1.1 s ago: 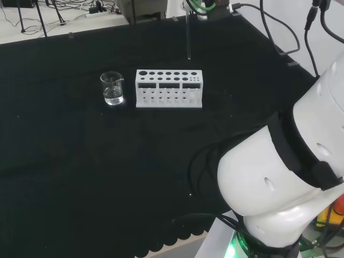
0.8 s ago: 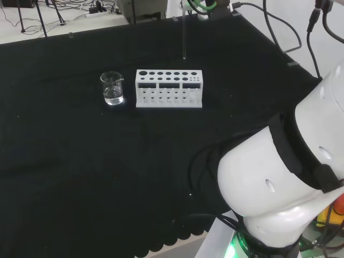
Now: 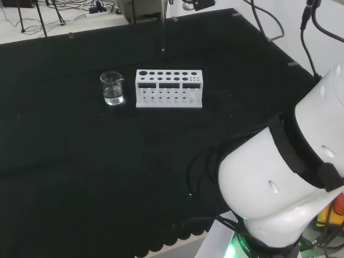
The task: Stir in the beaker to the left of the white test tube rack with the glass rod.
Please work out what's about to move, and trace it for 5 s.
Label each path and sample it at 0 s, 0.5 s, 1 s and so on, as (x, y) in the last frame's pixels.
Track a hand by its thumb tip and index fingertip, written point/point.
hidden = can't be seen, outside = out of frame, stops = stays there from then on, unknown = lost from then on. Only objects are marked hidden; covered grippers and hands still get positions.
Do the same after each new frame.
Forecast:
glass rod: (163, 18) (140, 20) (119, 26) (114, 32) (109, 37) (107, 46) (107, 55) (106, 64) (105, 66) (104, 67) (103, 69)
five-fingered robot hand: outside outside (118, 2)/(118, 0) (112, 7)/(112, 5) (106, 12)/(106, 9) (104, 21)/(104, 18) (103, 31)/(103, 28) (103, 41)/(102, 38) (101, 43)/(100, 39) (99, 45)/(98, 41) (98, 46)/(97, 42)

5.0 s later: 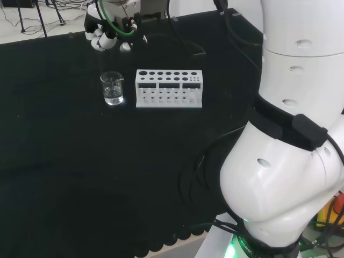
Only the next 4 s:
glass rod: (103, 69) (109, 67) (115, 66) (115, 65) (115, 64) (108, 66) (104, 65) (107, 63) (113, 61)
five-fingered robot hand: (98, 46)/(97, 42) (105, 45)/(104, 41) (112, 44)/(111, 40) (112, 43)/(110, 39) (111, 42)/(110, 38) (105, 44)/(104, 40) (99, 42)/(98, 39) (103, 40)/(102, 36) (110, 38)/(109, 35)

